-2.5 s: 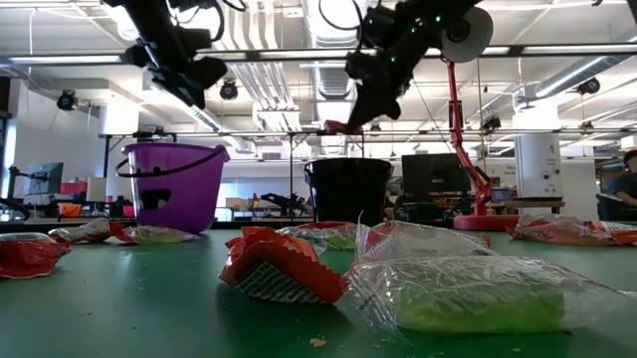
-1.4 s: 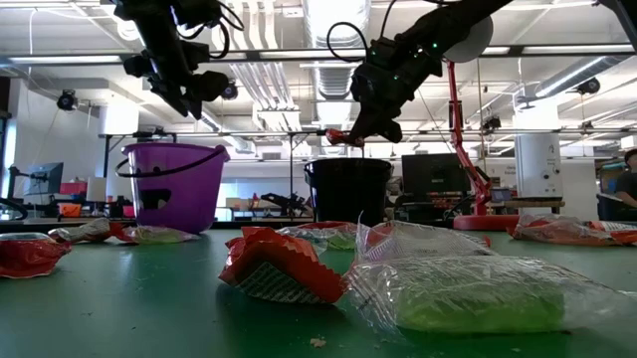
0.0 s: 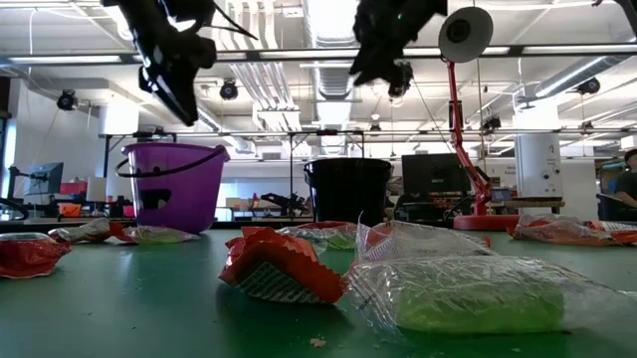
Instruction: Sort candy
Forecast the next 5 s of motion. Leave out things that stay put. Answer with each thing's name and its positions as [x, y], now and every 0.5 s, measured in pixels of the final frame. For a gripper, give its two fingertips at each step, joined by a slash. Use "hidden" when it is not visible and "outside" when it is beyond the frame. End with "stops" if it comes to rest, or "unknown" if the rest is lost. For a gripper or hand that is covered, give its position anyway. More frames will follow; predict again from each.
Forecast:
teal wrapped candy: [24, 242] [24, 242] [24, 242] [24, 242] [24, 242] [24, 242] [25, 226] [26, 207] [28, 188] [132, 101] [164, 121]
robot's left gripper: [190, 124]/[194, 120] [124, 133]/[127, 121] [52, 144]/[48, 131] [57, 156]/[43, 142] [48, 176]/[16, 169] [53, 203]/[24, 197] [37, 236]/[4, 236] [7, 248]/outside [32, 185]/[32, 185] [142, 99]/[142, 99] [163, 125]/[163, 125]
robot's right gripper: [349, 72]/[352, 81] [366, 53]/[370, 61] [386, 55]/[390, 65] [402, 35]/[404, 46] [400, 35]/[404, 46] [398, 34]/[403, 45] [397, 26]/[401, 39] [397, 19]/[400, 32] stops

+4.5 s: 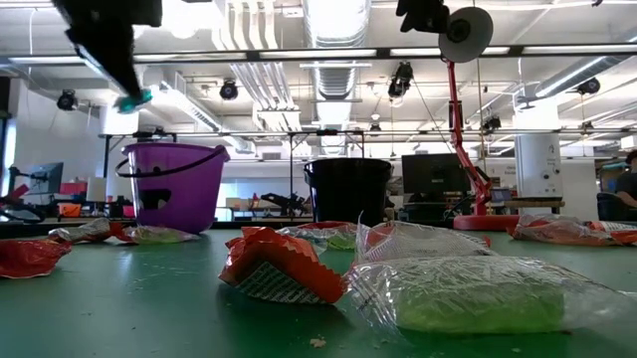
teal wrapped candy: [132, 101] [164, 121] hidden hidden hidden hidden hidden hidden hidden hidden hidden
red and white wrapped candy: [424, 241] [424, 241] [424, 241] [424, 241] [424, 241] [424, 241] [424, 241] [417, 220] [407, 194] [397, 156] [382, 69]
robot's left gripper: [142, 99]/[142, 99] [163, 125]/[163, 125] [183, 134]/[184, 134] [191, 116]/[197, 111] [198, 101]/[203, 96] [198, 101]/[203, 96] [198, 102]/[204, 96] [198, 101]/[204, 95] [197, 101]/[203, 95] [194, 102]/[199, 96] [194, 93]/[198, 85]
robot's right gripper: [397, 19]/[400, 32] [393, 18]/[395, 31] [394, 18]/[397, 31] outside/[401, 14] [432, 11]/[422, 34] [402, 35]/[388, 61] [411, 99]/[389, 127] [421, 196]/[393, 216] [412, 258]/[402, 265] [377, 139]/[376, 141] [371, 73]/[371, 75]

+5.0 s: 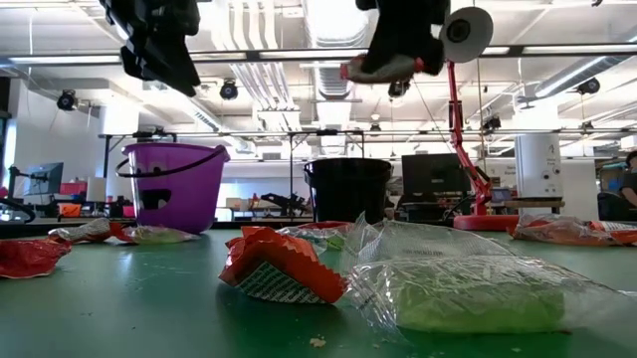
red and white wrapped candy: [382, 69] [378, 77] [373, 90] [368, 103] [362, 114] [358, 122] [357, 120] [355, 119] [353, 117] [347, 127] [345, 148]
robot's left gripper: [194, 93]/[198, 85] [215, 90]/[219, 82] [220, 87]/[227, 83] [210, 75]/[218, 74] [212, 72]/[221, 71] [213, 60]/[222, 59] [213, 69]/[222, 69] [201, 59]/[211, 59] stops
robot's right gripper: [371, 73]/[371, 75] [365, 85]/[366, 86] [354, 104]/[354, 105] [358, 113]/[359, 114] [357, 113]/[358, 113] [348, 121]/[348, 121] [348, 121]/[349, 121] [351, 121]/[352, 121] [347, 120]/[347, 121] [339, 118]/[339, 118] [337, 149]/[338, 150]

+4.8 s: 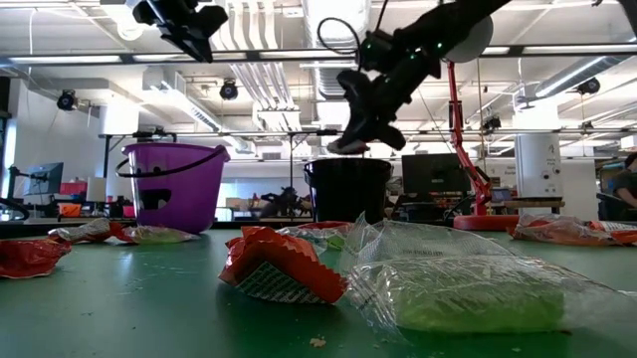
green candy in clear wrapper: [426, 253] [426, 253] [426, 253] [426, 253] [426, 253] [426, 253] [426, 253] [426, 253] [426, 253] [426, 252] [410, 227]
robot's left gripper: [202, 59]/[210, 60] [202, 57]/[209, 58] [207, 54]/[213, 53] [209, 54]/[214, 51] [211, 54]/[215, 51] [217, 50]/[219, 46] [215, 58]/[218, 53] [213, 59]/[216, 53] [212, 59]/[216, 53] [212, 60]/[216, 54] [200, 69]/[203, 63]
robot's right gripper: [340, 149]/[341, 149] [336, 145]/[339, 149] [329, 113]/[333, 121] [318, 84]/[321, 93] [344, 59]/[345, 72] [403, 76]/[400, 92] [434, 150]/[428, 164] [441, 142]/[428, 158] [489, 192]/[463, 218] [509, 259]/[473, 280] [494, 269]/[493, 270]

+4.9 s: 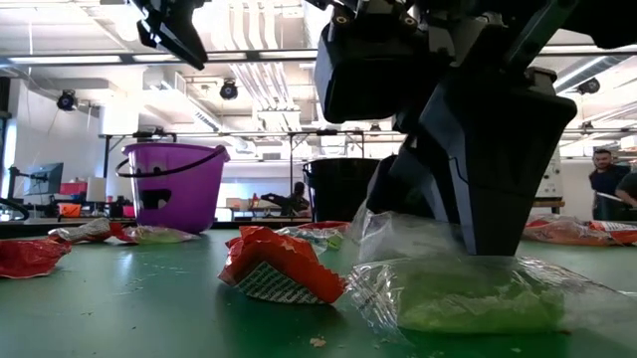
green candy in clear wrapper: [424, 248] [354, 146] [293, 59] [274, 34] [267, 29] [266, 33] [266, 36] [243, 71] [204, 111] hidden hidden
robot's left gripper: [202, 68]/[205, 62] [203, 70]/[207, 62] [230, 35]/[227, 19] [248, 38]/[243, 22] [255, 33]/[248, 17] [274, 36]/[268, 22] [269, 32]/[269, 31] [253, 56]/[253, 56] [202, 110]/[202, 110] [196, 121]/[195, 121] [197, 122]/[196, 121]
robot's right gripper: [495, 269]/[492, 271] [392, 174]/[392, 174] [304, 67]/[304, 67] [273, 40]/[273, 40] [271, 40]/[271, 40] [272, 42]/[272, 42] [275, 47]/[275, 47] [273, 45]/[278, 53] stops

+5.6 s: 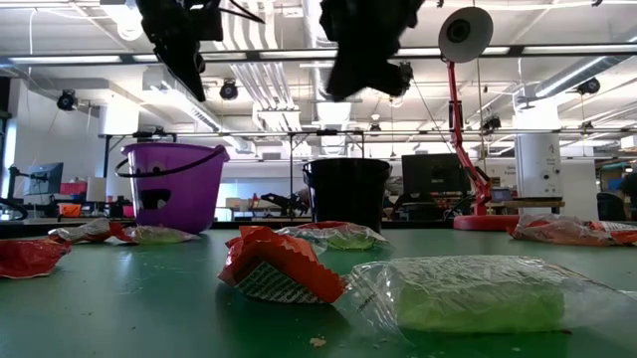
robot's right gripper: [333, 99]/[337, 105] [459, 157]/[465, 155] [534, 176]/[542, 174] [578, 184]/[592, 183] [565, 191]/[578, 191] [550, 190]/[561, 191] [566, 190]/[578, 191] [546, 191]/[556, 192] [555, 189]/[577, 192] [586, 203]/[624, 199] [606, 237]/outside

